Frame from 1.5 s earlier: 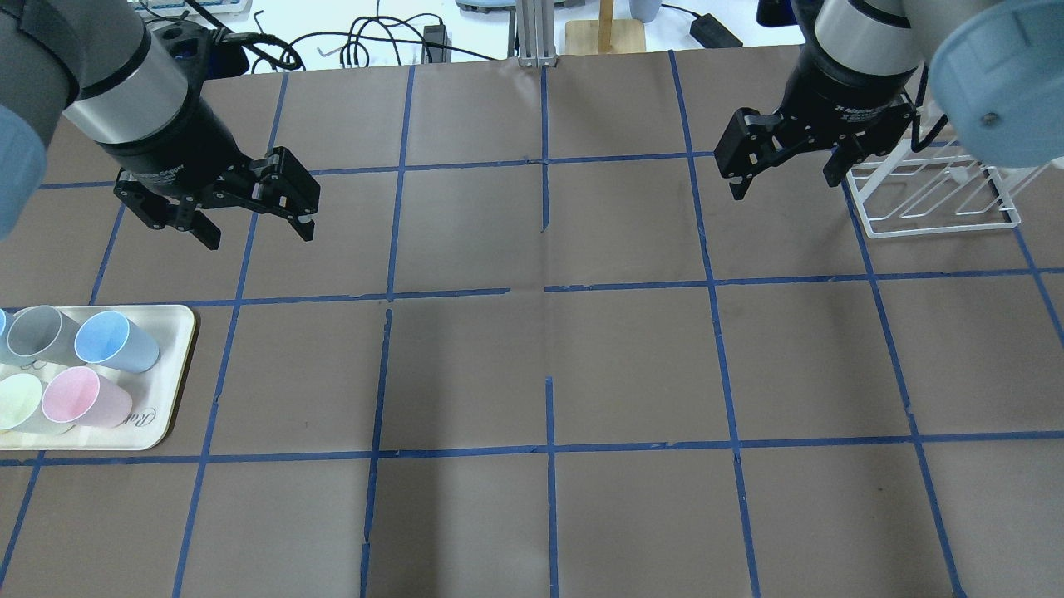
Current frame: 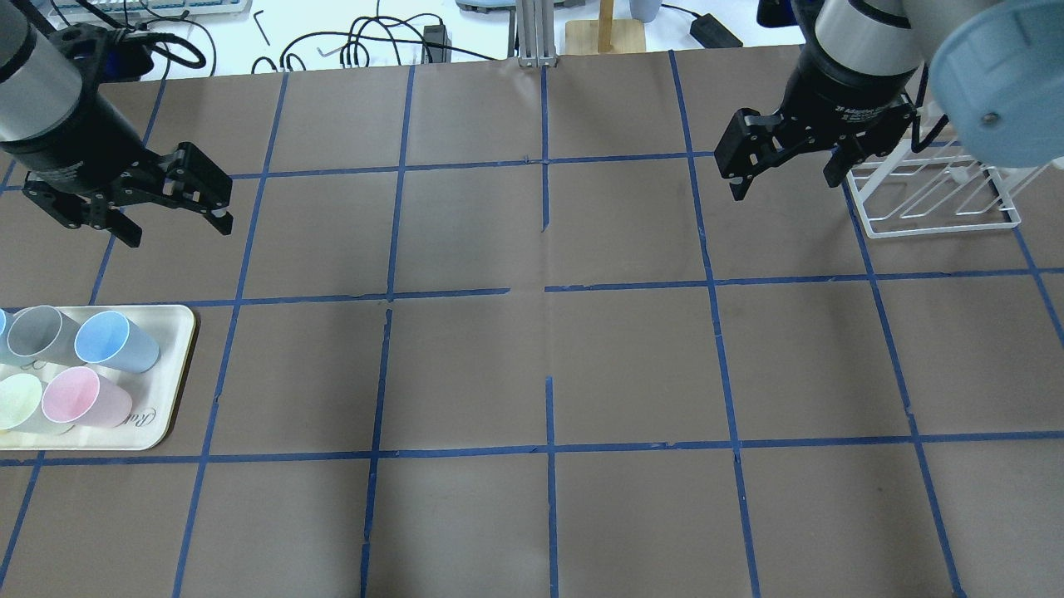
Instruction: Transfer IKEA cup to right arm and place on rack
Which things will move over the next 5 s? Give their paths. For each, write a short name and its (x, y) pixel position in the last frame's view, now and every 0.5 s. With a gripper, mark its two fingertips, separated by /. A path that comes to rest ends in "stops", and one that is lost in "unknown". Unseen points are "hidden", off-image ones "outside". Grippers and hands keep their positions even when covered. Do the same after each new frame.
light blue cup: (116, 341) (116, 341) (116, 341) (116, 341) (116, 341) (116, 341) (116, 341) (116, 341) (117, 340) (118, 338) (141, 306)
robot's left gripper: (138, 233)/(223, 223) (62, 243)/(138, 244) (10, 266)/(74, 282) (12, 277)/(61, 305) (30, 292)/(70, 319) (48, 296)/(80, 319) (65, 295)/(95, 318) (72, 301)/(100, 324) (84, 310)/(108, 332) (102, 323)/(103, 324) (117, 296)/(118, 296)

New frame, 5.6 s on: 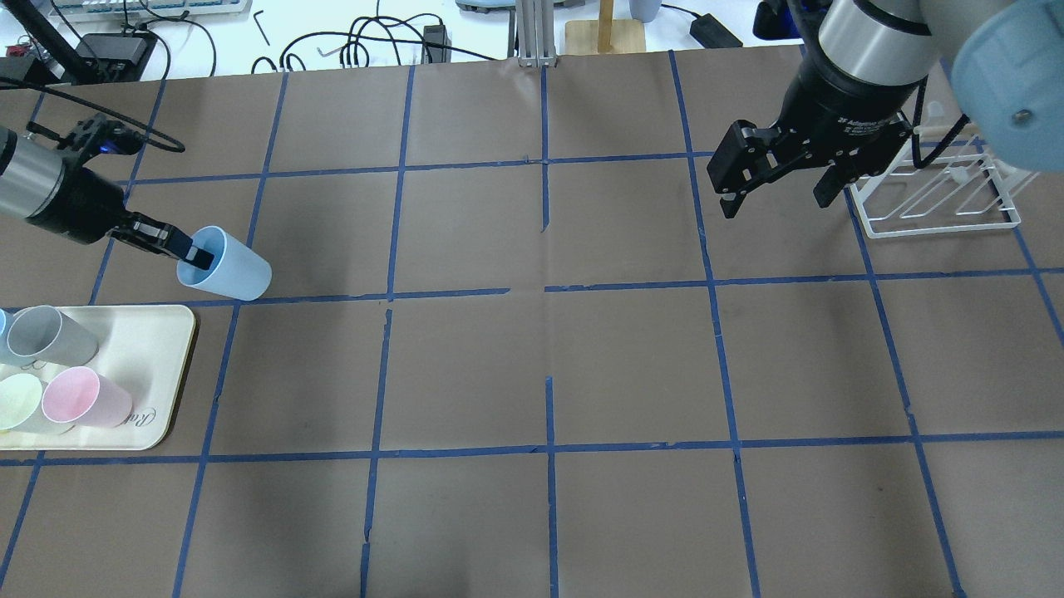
light blue cup: (224, 264) (327, 198) (404, 134) (481, 115) (535, 103) (548, 105) (556, 109) stops
robot's left gripper: (206, 258)/(207, 258) (310, 213)/(311, 212) (400, 160)/(400, 158) (490, 142)/(489, 140) (534, 133)/(534, 131) (548, 139)/(548, 136) stops
robot's right gripper: (730, 209)/(816, 200) (732, 212)/(816, 199) (753, 214)/(839, 200) (774, 219)/(850, 193) (735, 189)/(784, 150) (721, 147)/(741, 89) (681, 106)/(689, 33) (641, 93)/(642, 13) (606, 95)/(601, 23) (605, 113)/(595, 45) (611, 133)/(596, 64)

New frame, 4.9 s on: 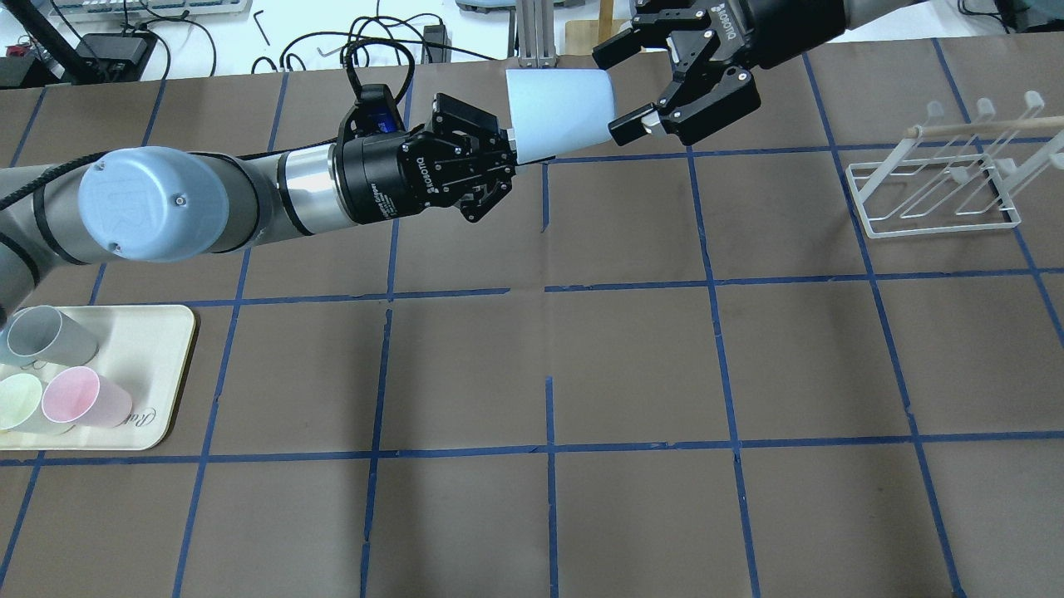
light blue cup: (560, 111) (559, 111) (559, 111) (557, 110) (554, 108) (551, 106) (564, 102) (596, 96) (708, 123) (901, 174) (1005, 200)
robot's left gripper: (555, 143)/(555, 141) (554, 143)/(554, 140) (554, 143)/(554, 140) (554, 143)/(553, 141) (553, 142)/(553, 140) (551, 145)/(550, 137) (539, 176)/(528, 106) (504, 181)/(490, 105) (429, 231)/(431, 164) (300, 286)/(346, 254) (177, 278)/(251, 265)
robot's right gripper: (610, 132)/(595, 63) (607, 129)/(592, 61) (582, 132)/(567, 65) (572, 137)/(557, 71) (563, 133)/(552, 80) (561, 131)/(551, 81) (562, 128)/(553, 78) (592, 117)/(583, 69) (712, 144)/(700, 98) (923, 195)/(905, 151) (1038, 221)/(1019, 180)

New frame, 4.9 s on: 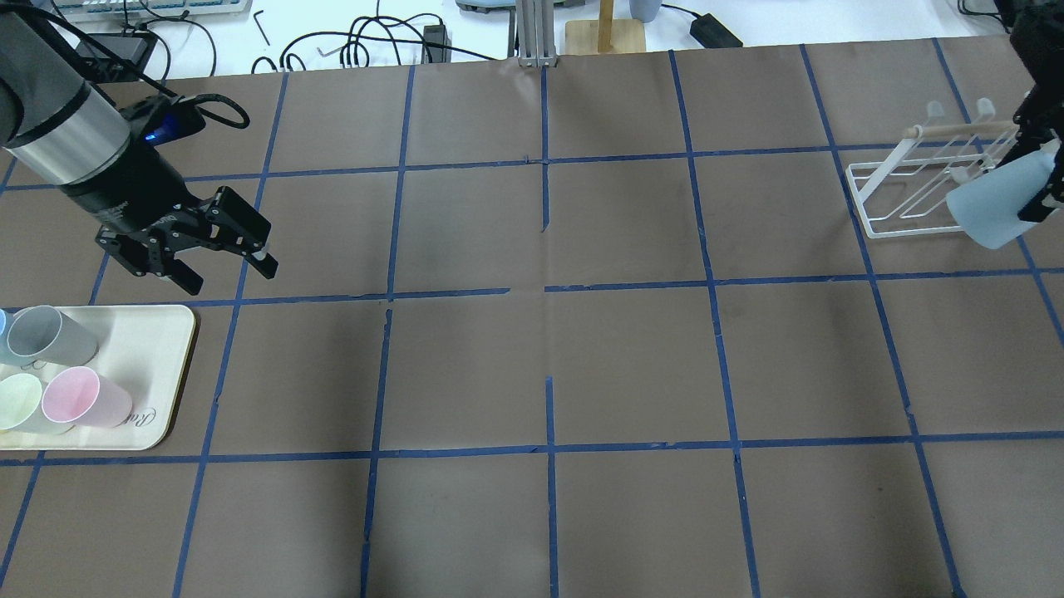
light blue cup: (1003, 201) (1012, 198) (1022, 196) (1013, 183) (990, 168) (978, 172) (965, 176) (949, 189) (941, 196) stops
robot's left gripper: (201, 284)/(269, 269) (184, 261)/(267, 246) (241, 269)/(326, 255) (226, 271)/(313, 257) (212, 259)/(299, 247) (213, 250)/(300, 238) (216, 247)/(302, 236) stops
robot's right gripper: (1022, 217)/(1002, 175) (1046, 232)/(1038, 192) (1054, 217)/(1061, 176) (1023, 193)/(1031, 153) (995, 180)/(1000, 142) (983, 184)/(988, 147) (971, 185)/(975, 149) (961, 186)/(966, 137) (960, 148)/(973, 96) (834, 125)/(867, 82) (717, 97)/(770, 86)

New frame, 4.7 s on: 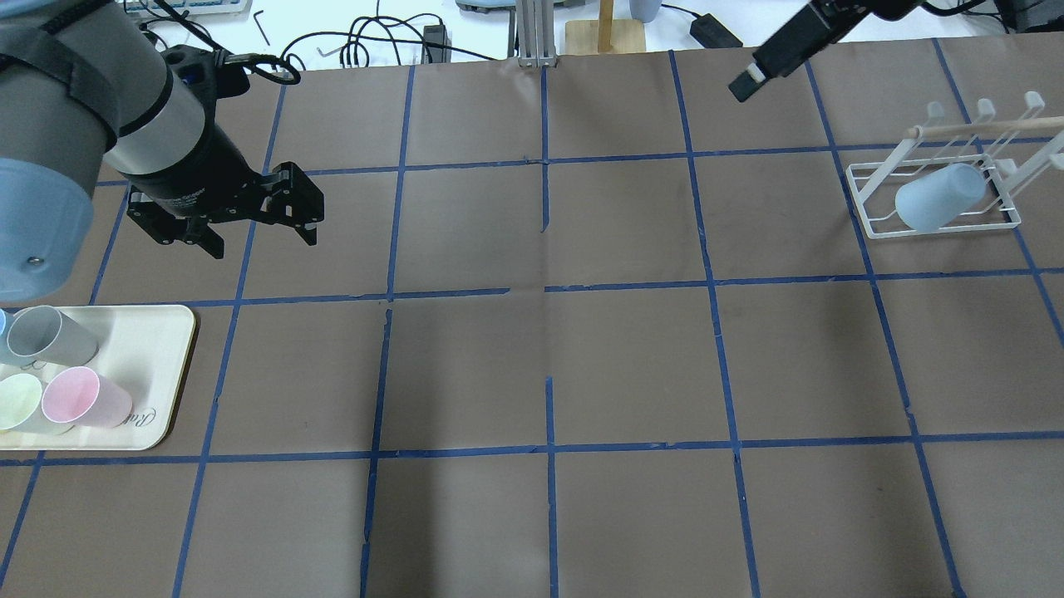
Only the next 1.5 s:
robot's right gripper: (740, 95)/(781, 72) (760, 134)/(825, 115) (750, 159)/(829, 147) (742, 157)/(824, 149)

